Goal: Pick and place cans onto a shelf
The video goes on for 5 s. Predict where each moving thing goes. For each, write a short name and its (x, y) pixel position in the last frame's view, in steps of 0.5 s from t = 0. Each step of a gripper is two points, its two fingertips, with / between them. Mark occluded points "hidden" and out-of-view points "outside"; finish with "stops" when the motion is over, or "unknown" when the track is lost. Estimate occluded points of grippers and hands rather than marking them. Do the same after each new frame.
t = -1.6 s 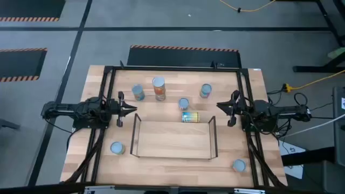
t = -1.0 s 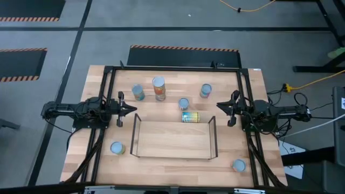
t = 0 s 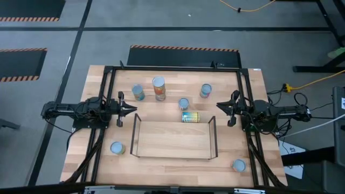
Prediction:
robot's left gripper: (137, 108)/(137, 109) (137, 109)/(137, 109) (137, 108)/(137, 109) (137, 105)/(137, 105) (136, 100)/(136, 104) (134, 95)/(135, 99) (129, 86)/(130, 89) (132, 79)/(134, 82) (135, 77)/(137, 80) (136, 76)/(137, 79) (138, 80)/(139, 82)

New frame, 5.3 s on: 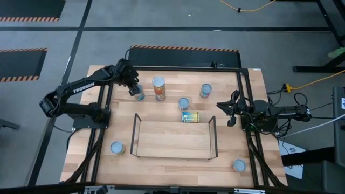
teal-labelled can: (139, 92) (139, 92) (139, 92) (139, 92) (140, 92) (139, 92) (142, 97) (148, 105) (153, 114) (159, 120) (154, 125)
robot's left gripper: (137, 82)/(138, 84) (135, 81)/(137, 84) (136, 83)/(138, 86) (137, 85)/(137, 86) (137, 85)/(137, 85) (134, 85)/(134, 85) (136, 89)/(136, 89) (141, 97)/(141, 97) (146, 106)/(146, 106) (153, 112)/(153, 112) (152, 118)/(152, 118)

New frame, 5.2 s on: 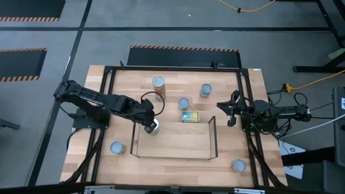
robot's left gripper: (150, 118)/(150, 118) (149, 118)/(149, 118) (148, 119)/(149, 120) (147, 118)/(150, 120) (147, 117)/(150, 119) (161, 104)/(163, 106) (163, 81)/(165, 84) (162, 79)/(164, 82) (163, 82)/(165, 85) stops

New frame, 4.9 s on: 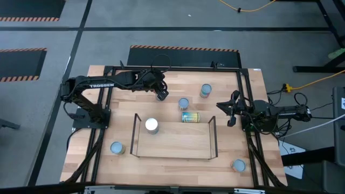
orange-labelled can: hidden hidden hidden hidden hidden hidden (161, 142) (158, 143) (155, 143) (152, 144) (151, 144)
robot's left gripper: (162, 83)/(165, 85) (163, 84)/(164, 85) (163, 84)/(163, 84) (163, 84)/(163, 84) (167, 89)/(167, 89) (170, 112)/(170, 112) (162, 141)/(162, 141) (152, 152)/(152, 152) (152, 154)/(152, 154) (152, 151)/(152, 151) (152, 150)/(152, 150)

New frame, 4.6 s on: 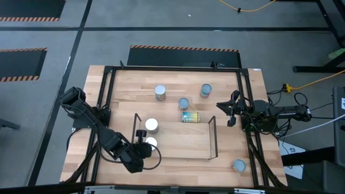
robot's left gripper: (152, 150)/(152, 150) (151, 149)/(151, 150) (151, 148)/(151, 150) (151, 149)/(151, 152) (158, 146)/(157, 149) (168, 115)/(169, 119) (168, 84)/(169, 86) (162, 85)/(164, 87) (165, 89)/(166, 91) (162, 92)/(164, 93) (163, 92)/(164, 94)

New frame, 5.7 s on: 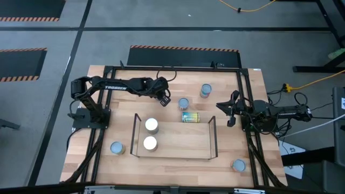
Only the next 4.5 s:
pale green-labelled can: (160, 93) (166, 96) (173, 103) (177, 120) (169, 128) stops
robot's left gripper: (164, 93)/(165, 94) (165, 94)/(165, 94) (178, 102)/(178, 102) (177, 124)/(177, 124) (170, 131)/(170, 131) (169, 131)/(169, 131) (169, 130)/(169, 130) (170, 129)/(170, 129) stops

